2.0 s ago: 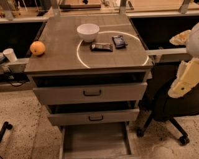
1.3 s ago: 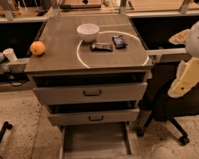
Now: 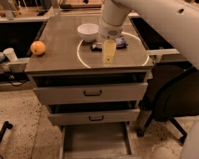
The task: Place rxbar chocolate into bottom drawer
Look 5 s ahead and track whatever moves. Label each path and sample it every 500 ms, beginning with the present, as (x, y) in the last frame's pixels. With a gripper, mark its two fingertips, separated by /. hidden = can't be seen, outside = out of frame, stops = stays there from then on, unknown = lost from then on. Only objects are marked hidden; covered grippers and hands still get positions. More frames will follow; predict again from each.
black rxbar chocolate bar: (101, 47) (101, 47) (101, 47) (101, 47) (101, 47) (101, 47) (101, 47) (101, 47) (101, 47) (100, 48) (97, 48)
robot gripper with yellow fingers: (107, 64)/(103, 27) (106, 64)/(100, 29) (105, 61)/(99, 28) (104, 58)/(99, 28) (103, 57)/(100, 30) (102, 56)/(101, 32) (102, 55)/(102, 33) (102, 56)/(103, 35) (101, 53)/(101, 40) (100, 51)/(99, 43) (98, 51)/(96, 43)

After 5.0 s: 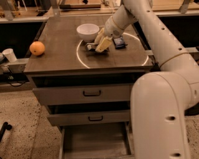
black rxbar chocolate bar: (97, 48) (100, 50) (105, 61) (106, 71) (106, 71) (107, 76) (112, 87) (120, 104) (124, 111) (112, 121) (100, 135)
robot gripper with yellow fingers: (98, 51)/(96, 43) (101, 53)/(98, 43) (106, 65)/(104, 55) (107, 76)/(105, 64) (107, 76)/(105, 64) (108, 81)/(105, 68) (113, 93)/(109, 79) (122, 110)/(118, 96) (126, 117)/(123, 103) (113, 126)/(111, 114) (101, 139)/(99, 128)

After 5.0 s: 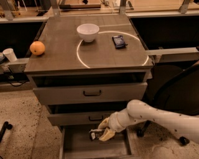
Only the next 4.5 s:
black rxbar chocolate bar: (100, 135) (99, 136) (98, 137) (99, 140) (100, 142) (104, 143) (108, 145) (112, 144) (114, 141) (114, 140)
robot gripper with yellow fingers: (101, 139)/(99, 128) (100, 141)/(98, 130) (98, 141)/(97, 130) (99, 144)/(98, 133) (99, 147)/(100, 136) (103, 148)/(104, 138) (106, 149)/(107, 139) (111, 148)/(112, 139) (112, 145)/(115, 136) (111, 145)/(114, 136)

